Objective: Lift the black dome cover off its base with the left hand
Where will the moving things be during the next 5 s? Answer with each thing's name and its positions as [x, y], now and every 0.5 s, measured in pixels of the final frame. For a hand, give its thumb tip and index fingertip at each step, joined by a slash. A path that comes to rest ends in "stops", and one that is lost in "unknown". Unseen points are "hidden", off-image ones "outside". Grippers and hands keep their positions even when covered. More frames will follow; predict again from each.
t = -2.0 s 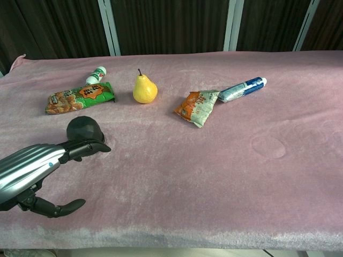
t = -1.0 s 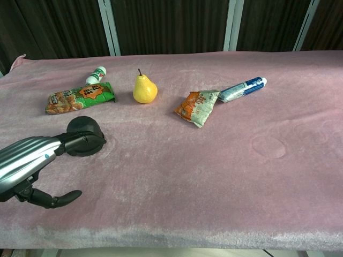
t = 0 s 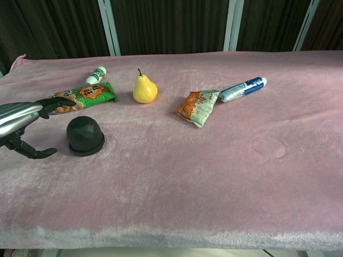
black dome cover: [85, 133] [85, 133] [86, 133] [90, 134] [91, 136] [82, 130] [72, 117] [74, 114] [61, 107] [48, 109] [78, 111]
black round base: [87, 142] [87, 142] [88, 142] [92, 142] [93, 144] [85, 139] [77, 126] [80, 124] [66, 115] [51, 114] [86, 123]
left robot hand: [56, 150]/[76, 104] [70, 154]/[86, 111] [86, 154]/[97, 112] [94, 153]/[102, 110] [97, 154]/[104, 116] [88, 146]/[96, 114] [76, 133]/[86, 100] [76, 127]/[87, 97] [65, 123]/[74, 90] [53, 125]/[65, 92] [80, 125]/[90, 94]

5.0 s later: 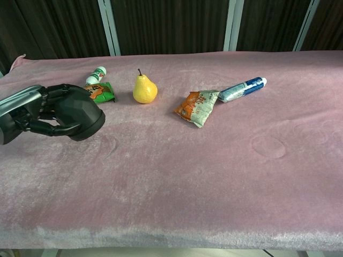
black dome cover: [78, 111] [83, 136] [83, 143] [83, 143] [83, 143] [82, 140] [81, 132] [52, 131] [29, 147] [29, 156] [29, 158]
black round base: [86, 123] [86, 145] [86, 152] stops
left robot hand: [80, 125]/[90, 94] [88, 152]/[96, 118] [85, 162]/[95, 123] [78, 159]/[90, 111] [76, 152]/[88, 106] [76, 153]/[88, 113] [74, 143]/[85, 110] [44, 146]/[58, 107] [20, 161]/[38, 120] [10, 167]/[27, 115] outside

